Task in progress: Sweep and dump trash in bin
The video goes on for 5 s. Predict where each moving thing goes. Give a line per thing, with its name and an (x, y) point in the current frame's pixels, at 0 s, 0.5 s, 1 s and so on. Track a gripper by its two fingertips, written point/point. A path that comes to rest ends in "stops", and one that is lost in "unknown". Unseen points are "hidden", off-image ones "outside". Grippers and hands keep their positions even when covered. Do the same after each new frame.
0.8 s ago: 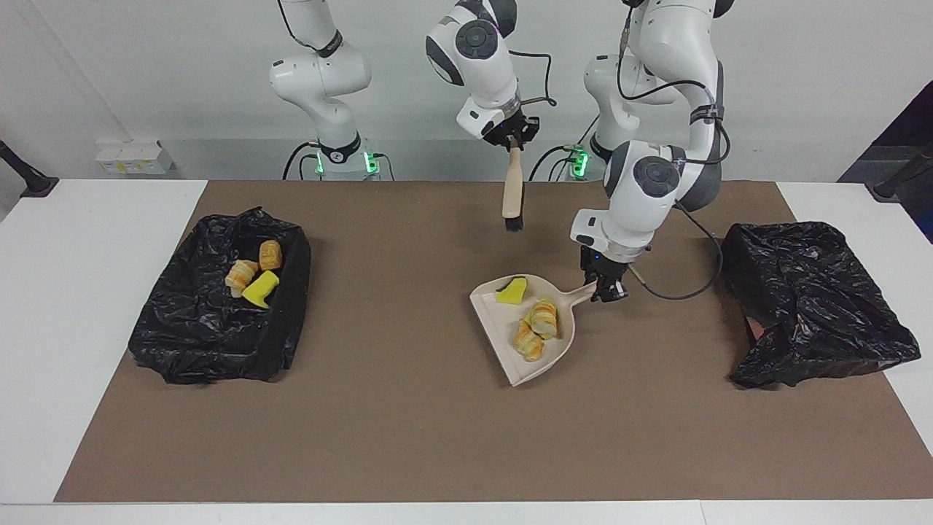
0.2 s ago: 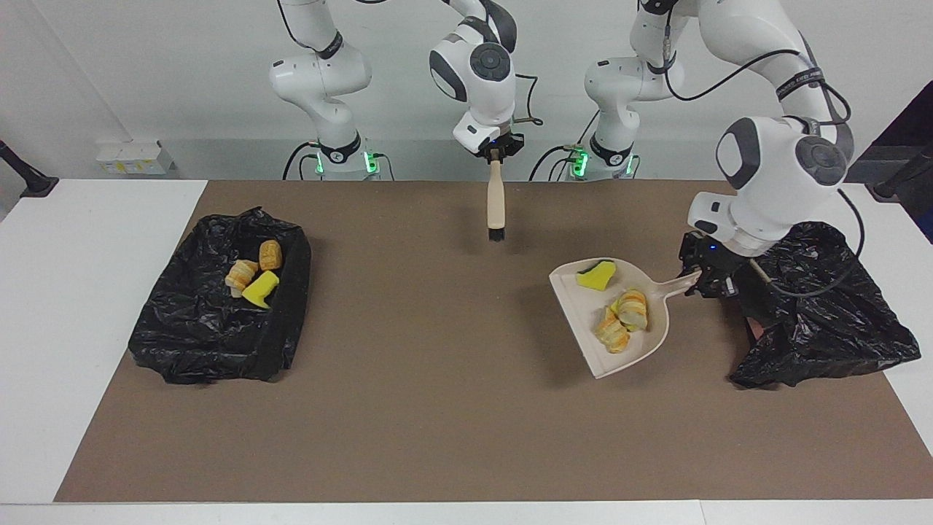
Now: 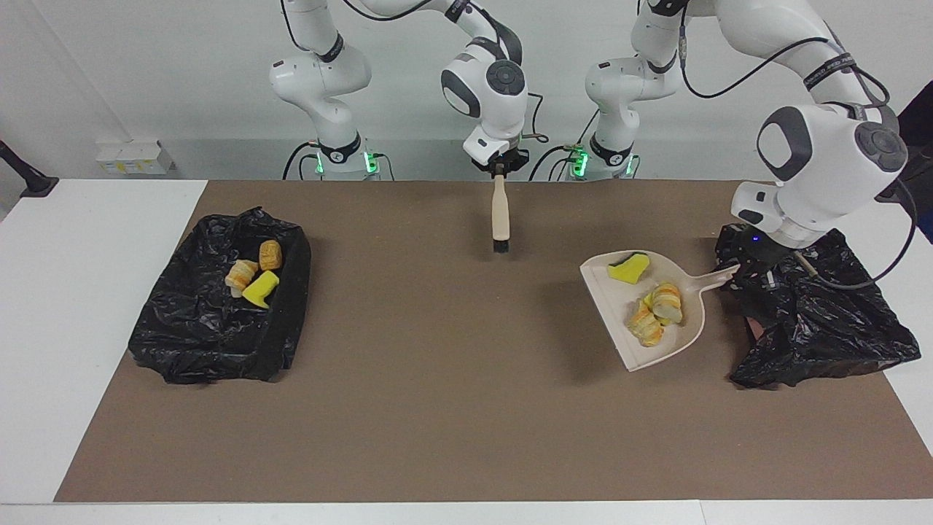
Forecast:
beige dustpan: (647, 306) (719, 275) (787, 250) (807, 252) (838, 257) (875, 257) (873, 256) (837, 267) (761, 299) (670, 304) (588, 320)
beige brush with black bristles: (500, 209) (501, 227) stops
yellow sponge piece: (628, 267) (700, 240) (767, 218) (787, 220) (818, 224) (801, 259) stops
golden pastry piece: (665, 302) (738, 274) (806, 250) (826, 251) (846, 256) (808, 296) (805, 299) (805, 299) hidden (805, 299) (805, 299)
golden pastry piece: (646, 325) (716, 293) (784, 267) (805, 270) (828, 281) (775, 280) (771, 280) (771, 280) hidden (771, 280) (771, 280)
robot's left gripper: (717, 275)/(725, 288) (789, 252)/(797, 265) (859, 226)/(868, 238) (915, 220)/(924, 232) outside outside outside (882, 216)/(898, 225) (780, 228)/(797, 233) (672, 231)/(688, 235) (576, 249)/(591, 250)
robot's right gripper: (494, 176)/(504, 176) (493, 198)/(503, 198) (492, 203)/(502, 203) (490, 206)/(509, 206) (470, 225)/(508, 226) (382, 257)/(425, 259) (266, 236)/(316, 238) (208, 188)/(262, 189) (204, 188)/(257, 190) stops

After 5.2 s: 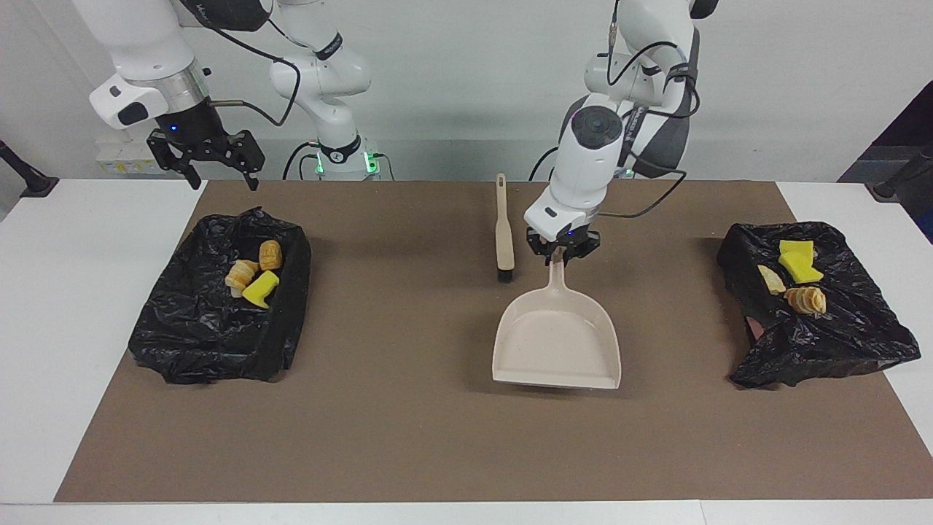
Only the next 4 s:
beige dustpan: (557, 330) (521, 348) stops
robot's left gripper: (542, 267)/(556, 268) (506, 288)/(519, 288) (508, 293)/(539, 292) (581, 301)/(623, 295) (679, 294)/(721, 289) (710, 252)/(756, 250) (719, 244)/(765, 241) (718, 237)/(765, 235) (723, 218)/(771, 216)

